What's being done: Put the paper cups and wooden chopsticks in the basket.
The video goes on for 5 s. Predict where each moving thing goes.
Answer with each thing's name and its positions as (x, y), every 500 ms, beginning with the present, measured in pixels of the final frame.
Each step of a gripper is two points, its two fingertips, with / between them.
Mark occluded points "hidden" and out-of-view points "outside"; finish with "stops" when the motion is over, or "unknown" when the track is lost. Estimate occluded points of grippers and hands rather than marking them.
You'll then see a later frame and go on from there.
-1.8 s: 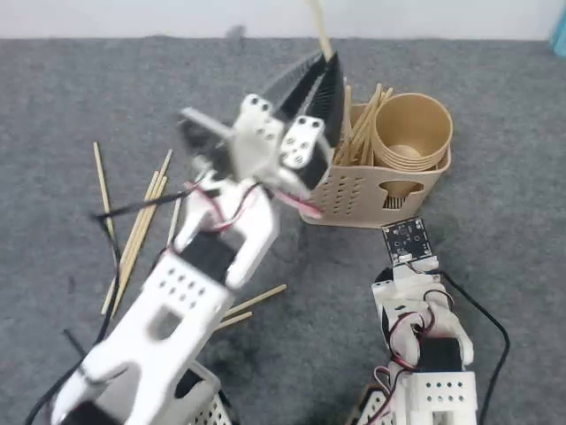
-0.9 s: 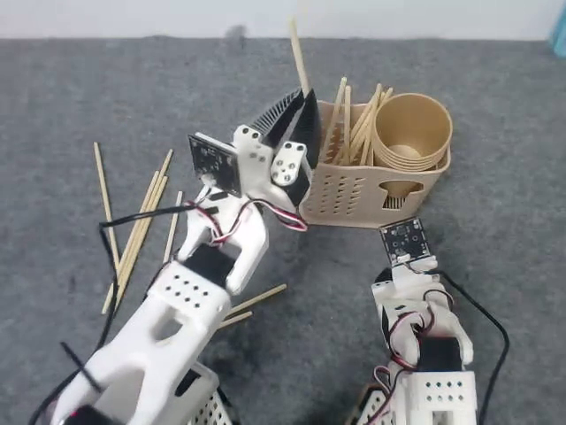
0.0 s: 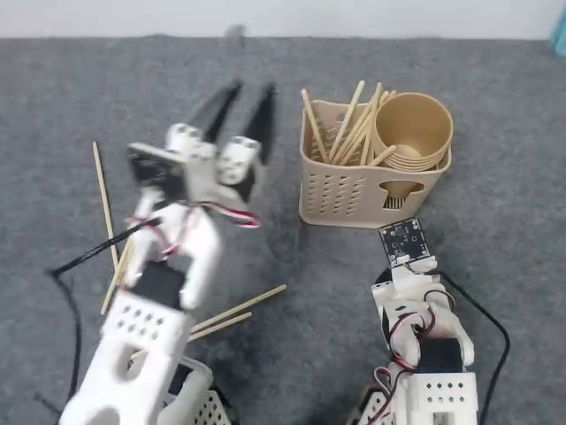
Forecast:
beige plastic basket: (371, 165) (371, 165) (371, 165) (371, 165) (371, 165) (360, 160) (348, 155) (327, 151) (280, 153) (263, 157) (262, 158)
stack of brown paper cups: (410, 142) (410, 142) (410, 142) (410, 142) (410, 142) (398, 133) (386, 125) (363, 118) (314, 116) (295, 118) (293, 120)
left gripper: (240, 81)/(271, 84) (94, 174)/(102, 172) (108, 258)/(115, 255) (126, 264)/(134, 261) stops
right gripper: (386, 273)/(393, 270) (386, 273)/(393, 270) (386, 280)/(393, 277) (402, 250)/(411, 245) (317, 168)/(341, 158) (313, 161)/(336, 151) (308, 153)/(332, 144) (293, 149)/(316, 140) (247, 157)/(268, 146) (221, 152)/(244, 140) (235, 154)/(260, 143)

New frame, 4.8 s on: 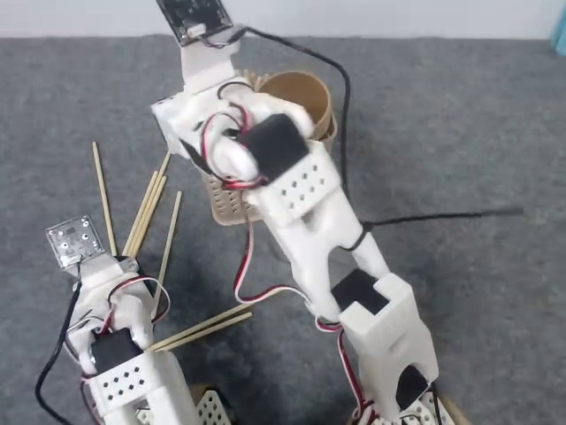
wooden chopstick: (130, 243) (130, 243) (130, 243) (130, 243) (130, 243) (130, 243) (130, 243) (130, 243) (130, 243) (135, 243) (141, 243)
wooden chopstick: (138, 247) (138, 247) (138, 247) (138, 247) (138, 247) (138, 247) (138, 247) (138, 247) (138, 247) (143, 248) (150, 249)
left gripper: (126, 264)/(134, 261) (126, 264)/(134, 261) (126, 264)/(134, 261) (126, 264)/(134, 261) (108, 259)/(116, 257) (77, 237)/(92, 231) (48, 181)/(73, 171) (74, 167)/(100, 157) (87, 169)/(115, 160) (93, 169)/(113, 164) (82, 165)/(90, 162)
right gripper: (205, 140)/(230, 127) (280, 175)/(305, 165) (355, 211)/(380, 203) (423, 259)/(444, 257) (430, 293)/(444, 295) (428, 298)/(441, 299) stops

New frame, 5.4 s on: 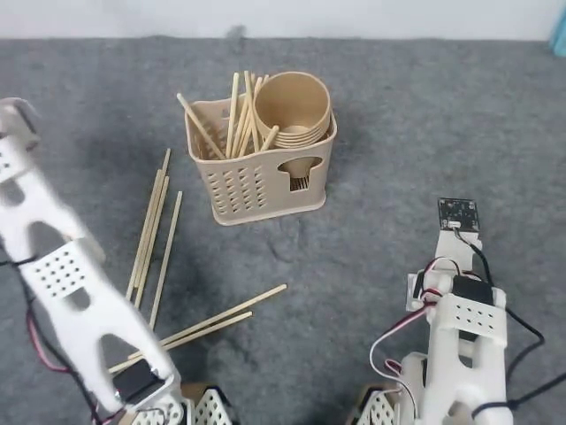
wooden chopstick: (46, 205) hidden hidden (75, 145) (151, 105) (202, 97) (215, 123) (225, 131) (235, 140) (239, 143) (239, 143)
left gripper: (19, 151)/(27, 147) outside outside (34, 65)/(41, 62) (118, 34)/(128, 32) (179, 39)/(190, 38) (176, 81)/(188, 80) (130, 98)/(150, 94) (83, 115)/(112, 109) (76, 137)/(107, 129) (104, 169)/(134, 162)

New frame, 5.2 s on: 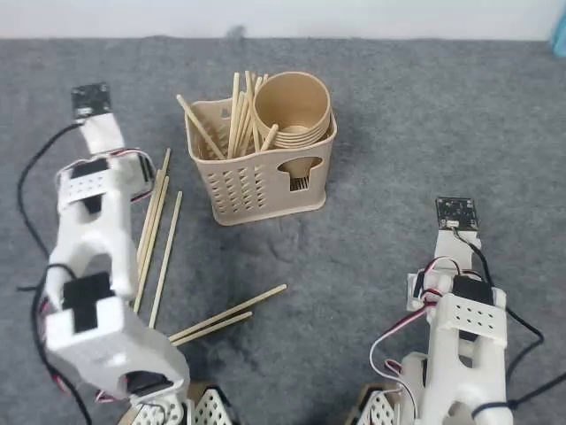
wooden chopstick: (152, 217) (152, 217) (151, 217) (128, 229) stops
wooden chopstick: (141, 243) (141, 243) (144, 243) (111, 257) (108, 256) (111, 261) (111, 261) hidden hidden (81, 250) (74, 142)
wooden chopstick: (150, 249) (150, 249) (156, 248) (198, 242) stops
wooden chopstick: (164, 267) (164, 267) (164, 267) (179, 263) stops
left gripper: (122, 185)/(150, 180) (141, 189)/(169, 184) (149, 185)/(164, 183) (108, 185)/(129, 180) (81, 180)/(106, 172) (74, 209)/(98, 199) (82, 212)/(91, 209) (68, 197)/(76, 193) (54, 182)/(62, 178) (42, 172)/(51, 168) (16, 74)/(25, 67)

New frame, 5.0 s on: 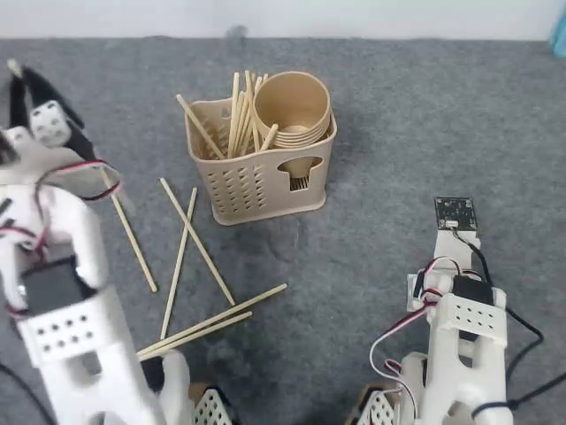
wooden chopstick: (74, 142) (133, 37) (160, 76) (187, 114) (215, 152) stops
wooden chopstick: (198, 242) (198, 242) (198, 242) (198, 242) (198, 242) (198, 242) (198, 242) (197, 241) (196, 240) (195, 240) (219, 246)
left gripper: (16, 74)/(25, 67) (62, 0)/(78, 0) (69, 34)/(93, 29) (76, 68)/(109, 58) (83, 103)/(125, 88) (72, 183)/(96, 172) (63, 248)/(72, 240) (62, 251)/(71, 243) (60, 253)/(69, 246) stops
right gripper: (425, 298)/(439, 300) (425, 298)/(439, 300) (425, 298)/(439, 300) (425, 298)/(439, 300) (425, 298)/(439, 300) (384, 294)/(397, 291) (339, 291)/(354, 283) (284, 295)/(299, 283) (229, 299)/(245, 283) (218, 298)/(228, 288) (247, 299)/(253, 294)

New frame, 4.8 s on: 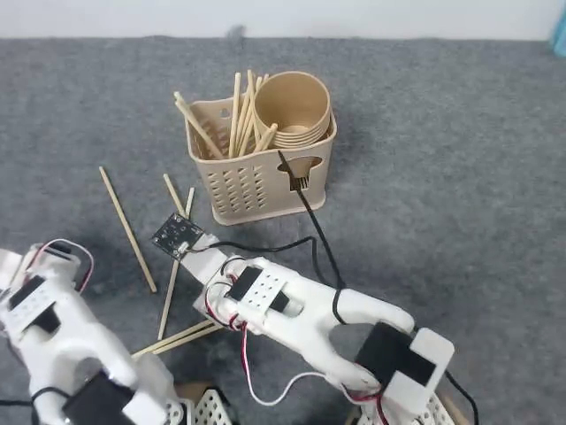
wooden chopstick: (195, 240) (255, 254) (314, 268) (389, 266) (435, 263) (434, 262) (434, 262) (434, 262) (434, 262) (432, 262) (448, 234)
right gripper: (218, 297)/(224, 291) (292, 303)/(297, 297) (366, 309)/(371, 303) (417, 317)/(426, 315) (441, 312)/(457, 313) (433, 279)/(455, 281) (424, 247)/(447, 247) (416, 228)/(437, 226) (412, 214)/(429, 212) (415, 207)/(422, 206) (439, 168)/(447, 168)

